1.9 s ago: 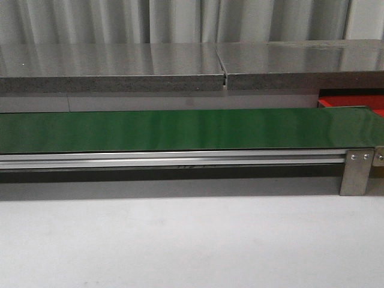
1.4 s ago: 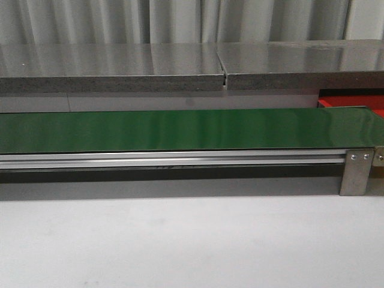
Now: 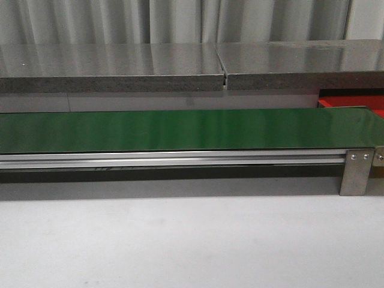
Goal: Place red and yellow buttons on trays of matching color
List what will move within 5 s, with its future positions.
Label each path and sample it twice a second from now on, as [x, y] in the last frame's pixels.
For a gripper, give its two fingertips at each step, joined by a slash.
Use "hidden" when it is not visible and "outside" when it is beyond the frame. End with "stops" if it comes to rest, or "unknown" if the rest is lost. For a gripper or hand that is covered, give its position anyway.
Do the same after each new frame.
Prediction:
yellow push button: hidden hidden hidden hidden hidden [1, 115] [10, 112] [29, 111] [51, 110] [72, 110] [93, 110]

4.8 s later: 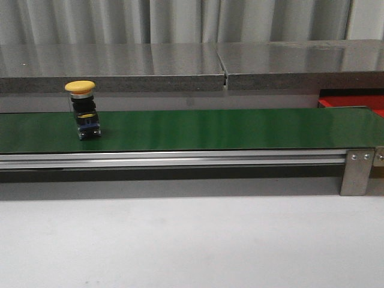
yellow push button: [85, 110] [106, 109] [126, 109] [146, 109] [167, 108] [189, 108] [209, 107] [230, 107] [250, 107] [269, 106] [300, 89]
red push button: hidden hidden hidden hidden hidden [9, 112] [28, 110] [49, 110] [69, 109] [90, 109] [110, 109]
robot's right gripper: outside outside outside outside outside outside outside [370, 30]/outside [284, 60]/[314, 56] [258, 95]/[285, 90] [275, 87]/[295, 85]

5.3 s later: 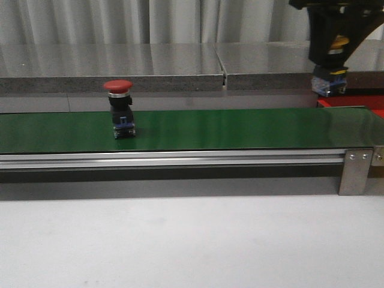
red push button: [121, 109] [143, 108] [164, 108] [185, 108] [206, 107] [228, 107] [249, 107] [271, 101] [298, 86] hidden [383, 81]
robot's right gripper: [320, 56]/[341, 55] outside outside outside outside [334, 59]/[372, 59] [279, 83]/[314, 82] [256, 103]/[280, 100] [268, 92]/[288, 90] [368, 74]/outside outside

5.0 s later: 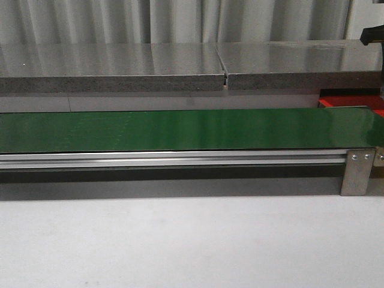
red push button: [383, 81] [379, 117] stops
robot's right gripper: outside [376, 105]/outside [374, 86]/outside [381, 41]/outside outside outside stops

